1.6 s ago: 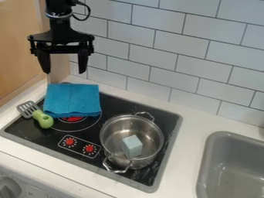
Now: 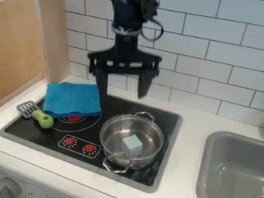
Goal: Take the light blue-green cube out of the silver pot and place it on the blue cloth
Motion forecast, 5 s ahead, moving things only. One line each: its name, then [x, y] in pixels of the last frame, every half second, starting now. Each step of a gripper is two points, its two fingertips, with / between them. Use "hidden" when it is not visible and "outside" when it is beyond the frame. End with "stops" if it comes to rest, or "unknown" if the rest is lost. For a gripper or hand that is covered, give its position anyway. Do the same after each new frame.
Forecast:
light blue-green cube: [132, 146] [132, 146] [132, 146] [132, 146] [131, 146] [130, 146] [132, 132] [111, 110] [90, 87] [80, 84] [75, 93]
black robot gripper: [103, 98]/[141, 98] [108, 118]/[146, 121] [111, 135]/[149, 139] [112, 144]/[150, 152] [112, 150]/[146, 157] [115, 151]/[141, 157] [118, 136]/[143, 142] [98, 115]/[123, 119] [78, 93]/[102, 95] [66, 89]/[91, 91] [59, 97]/[87, 99]

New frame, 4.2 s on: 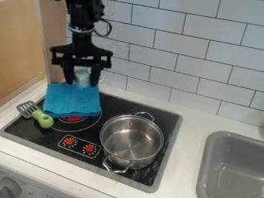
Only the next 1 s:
light blue-green cube: [82, 79] [78, 88] [73, 97]
black robot gripper: [70, 84]/[94, 86] [63, 92]/[90, 94] [56, 100]/[86, 102]

